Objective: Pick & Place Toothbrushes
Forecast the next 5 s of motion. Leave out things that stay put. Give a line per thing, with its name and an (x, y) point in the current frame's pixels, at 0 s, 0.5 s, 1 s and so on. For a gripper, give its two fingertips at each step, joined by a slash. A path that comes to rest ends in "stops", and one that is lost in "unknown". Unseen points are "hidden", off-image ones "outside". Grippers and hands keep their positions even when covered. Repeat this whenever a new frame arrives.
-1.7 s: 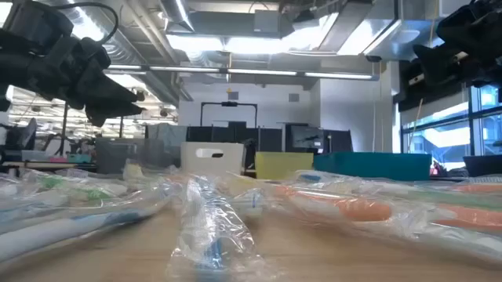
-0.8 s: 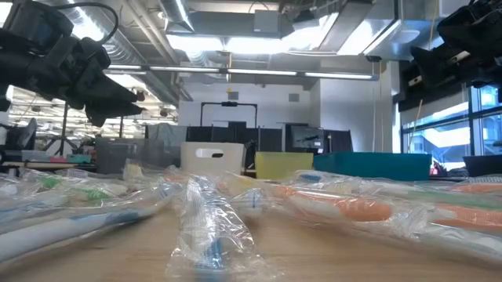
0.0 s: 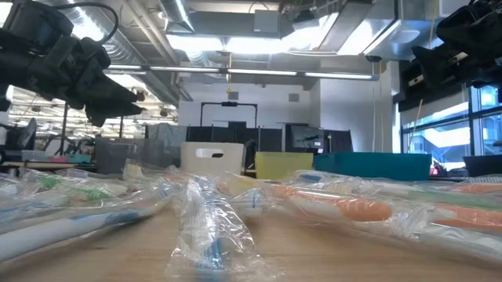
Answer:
robot's right gripper: (437, 33)/(414, 49) (435, 34)/(415, 48) (434, 25)/(413, 40) outside/(399, 17) (395, 3)/(383, 22) (390, 64)/(386, 78) (383, 76)/(380, 88) (381, 69)/(377, 83) (378, 66)/(376, 75) (403, 110)/(405, 114) (419, 148)/(425, 150)

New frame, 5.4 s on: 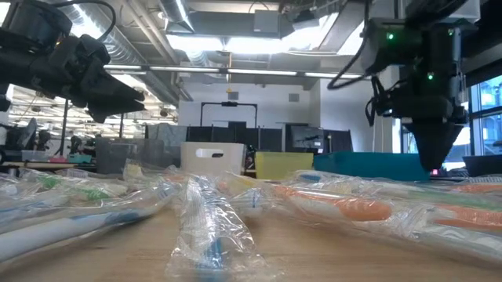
wrapped pale toothbrush: (460, 182) (460, 182) (460, 182) (460, 182) (445, 176) (407, 160) (369, 145) (353, 129) (352, 119) (347, 140) (355, 139)
robot's right gripper: (430, 173)/(437, 171) (451, 191)/(456, 186) (456, 198)/(461, 194) (456, 198)/(457, 197) (436, 185)/(437, 185) (383, 155)/(384, 155) (351, 146)/(352, 146) (333, 109)/(334, 110) (346, 117)/(348, 118) (347, 145)/(349, 145) (349, 139)/(350, 139)

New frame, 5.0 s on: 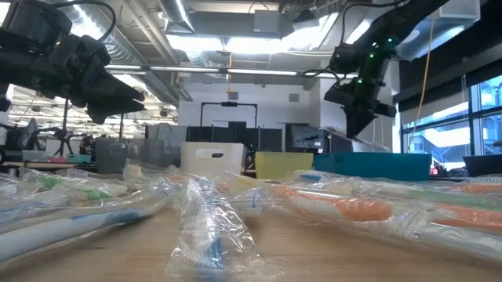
wrapped pale toothbrush: (355, 139) (357, 151) hidden hidden hidden hidden hidden hidden hidden hidden hidden
robot's left gripper: (143, 109)/(140, 98) (143, 109)/(140, 98) (143, 109)/(140, 98) (143, 109)/(140, 98) (143, 109)/(139, 98) (136, 95)/(126, 81) (134, 97)/(123, 83) (123, 99)/(108, 86) (88, 120)/(66, 110) (53, 158)/(19, 154) (59, 179)/(29, 181)
robot's right gripper: (349, 139)/(350, 139) (351, 161)/(353, 161) (352, 165)/(354, 165) (353, 170)/(355, 170) (350, 173)/(351, 174) (347, 173)/(353, 173) (344, 167)/(354, 168) (337, 144)/(342, 145) (343, 135)/(347, 137) (341, 139)/(344, 141) (332, 132)/(334, 134)

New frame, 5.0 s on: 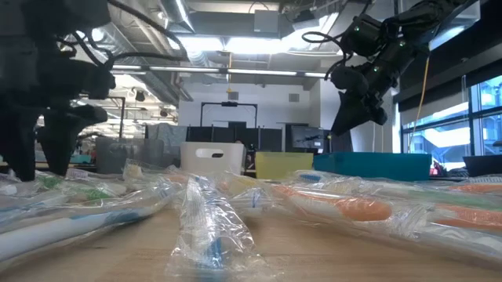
wrapped green and white toothbrush: (69, 189) (69, 189) (74, 178) (83, 164) (107, 107) (124, 94) (139, 93) (142, 102) (138, 124) (146, 139) (146, 147)
robot's left gripper: (59, 179)/(29, 181) (57, 183)/(33, 185) (49, 170)/(38, 170) (39, 158)/(37, 157) (65, 108)/(64, 107) (125, 87)/(125, 87) (136, 95)/(137, 95) (134, 110)/(134, 110) (130, 128)/(131, 128) (142, 138)/(143, 139) (135, 151)/(136, 151)

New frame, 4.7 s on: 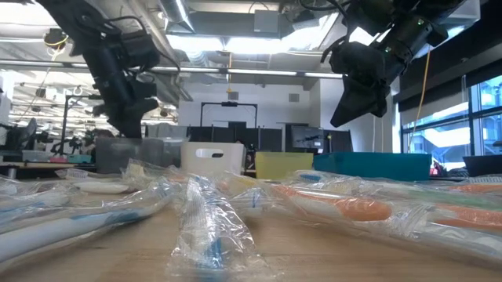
wrapped orange and white toothbrush: (483, 188) (483, 188) (483, 188) (483, 188) (483, 188) (483, 188) (483, 188) (483, 188) (483, 188) (466, 179) (423, 157)
robot's left gripper: (138, 145)/(139, 145) (134, 154)/(135, 154) (131, 158)/(135, 160) (131, 155)/(139, 157) (147, 131)/(153, 131) (158, 115)/(161, 112) (152, 104)/(151, 98) (146, 104)/(145, 99) (144, 115)/(144, 112) stops
robot's right gripper: (332, 124)/(333, 126) (332, 125)/(332, 125) (332, 124)/(333, 126) (335, 121)/(336, 121) (336, 93)/(336, 93) (387, 96)/(387, 96) (454, 145)/(454, 146) (464, 171)/(463, 170) (474, 200)/(472, 193) (467, 197)/(467, 196) (465, 186)/(466, 186)

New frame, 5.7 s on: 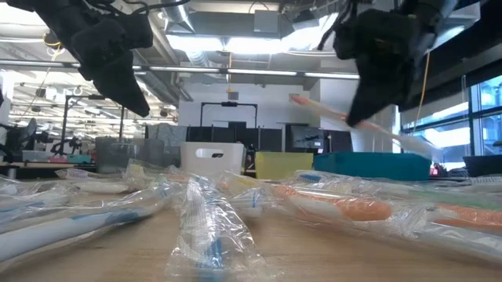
wrapped orange and white toothbrush: (362, 126) (317, 109) (283, 92) (283, 86) (287, 86) (289, 87) (280, 104) (279, 137) hidden hidden hidden
robot's left gripper: (147, 116)/(147, 112) (153, 116)/(154, 115) (147, 121)/(149, 120) (144, 119)/(145, 117) (144, 118)/(146, 117) (145, 117)/(147, 116) (145, 117)/(147, 116) (145, 117)/(147, 116) (145, 117)/(147, 116) (145, 117)/(146, 116) (139, 121)/(138, 119)
robot's right gripper: (346, 124)/(347, 125) (294, 105)/(295, 106) (273, 84)/(274, 85) (277, 79)/(278, 80) (283, 79)/(284, 79) (284, 83)/(286, 83) (274, 103)/(275, 104) (272, 134)/(273, 134) (272, 150)/(273, 150) (271, 157)/(273, 157) (271, 157)/(274, 158)

